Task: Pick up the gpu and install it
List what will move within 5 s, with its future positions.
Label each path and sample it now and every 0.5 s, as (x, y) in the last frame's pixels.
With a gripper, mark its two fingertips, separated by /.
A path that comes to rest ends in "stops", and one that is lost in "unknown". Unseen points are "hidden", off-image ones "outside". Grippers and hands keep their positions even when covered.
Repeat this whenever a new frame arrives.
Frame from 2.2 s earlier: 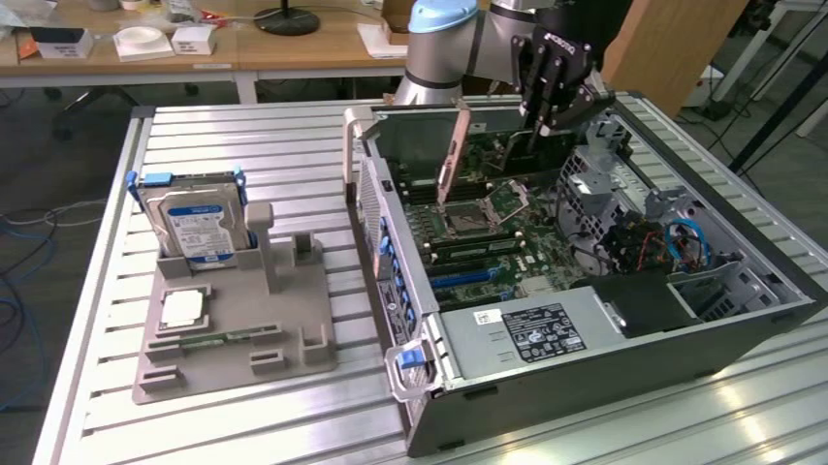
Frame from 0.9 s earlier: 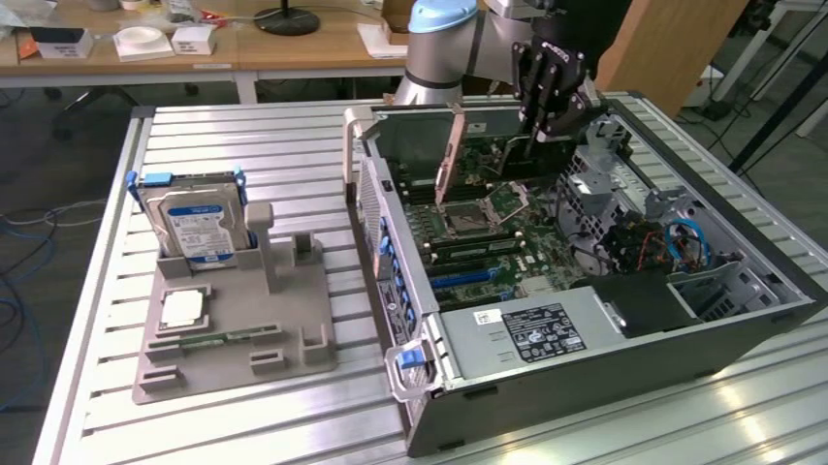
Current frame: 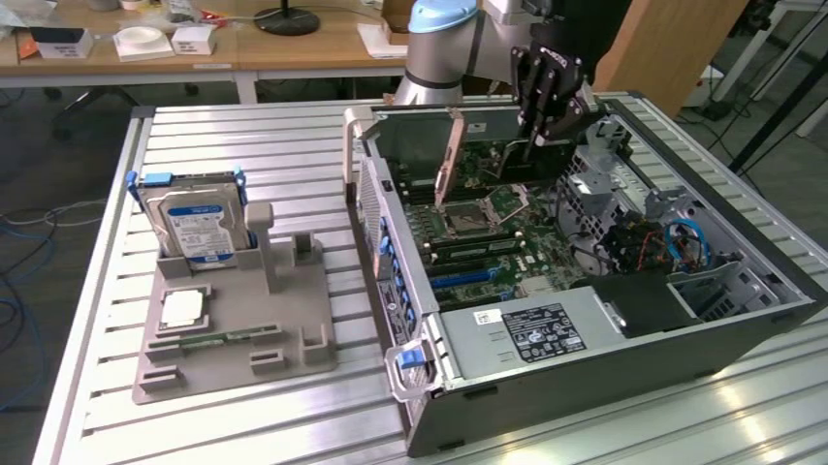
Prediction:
graphics card with metal bracket: (505, 160) (504, 162) (503, 163) (503, 164) (503, 167) (502, 170) (501, 173) (500, 176) (500, 178) stops
gripper: (522, 152)/(529, 161) (521, 155)/(528, 164) (521, 156)/(528, 164) (521, 156)/(528, 165) (520, 158)/(527, 167) (520, 162)/(527, 171) (521, 166)/(528, 175) (521, 169)/(528, 178) (521, 172)/(527, 181) stops

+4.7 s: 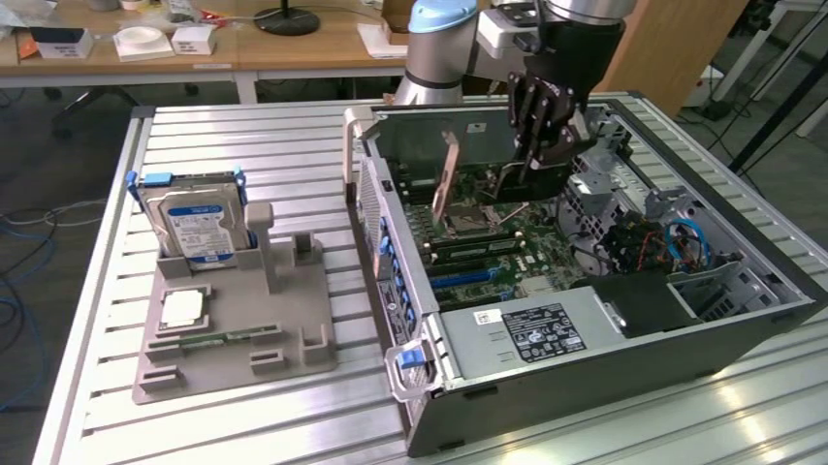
graphics card with metal bracket: (498, 181) (496, 186) (494, 191) (492, 196) (490, 202) (488, 208) (486, 214) (486, 219) (485, 222) stops
gripper: (519, 174)/(525, 183) (519, 178)/(526, 187) (517, 183)/(524, 192) (514, 190)/(520, 199) (512, 196)/(518, 206) (510, 202)/(516, 211) (508, 207)/(514, 216) (507, 212)/(512, 221) (505, 216)/(511, 226) stops

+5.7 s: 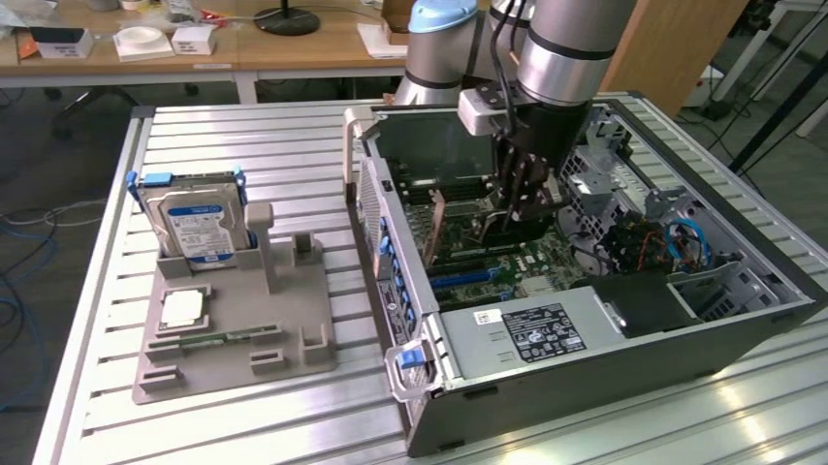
graphics card with metal bracket: (483, 227) (482, 230) (481, 233) (481, 235) (479, 239) (475, 243) (471, 247) (469, 250) (467, 252) stops
gripper: (503, 221)/(509, 231) (503, 224)/(509, 233) (503, 225)/(509, 235) (503, 227)/(509, 237) (497, 233)/(503, 242) (488, 238)/(493, 248) (485, 242)/(490, 252) (480, 244)/(485, 254) (477, 246)/(481, 256) stops

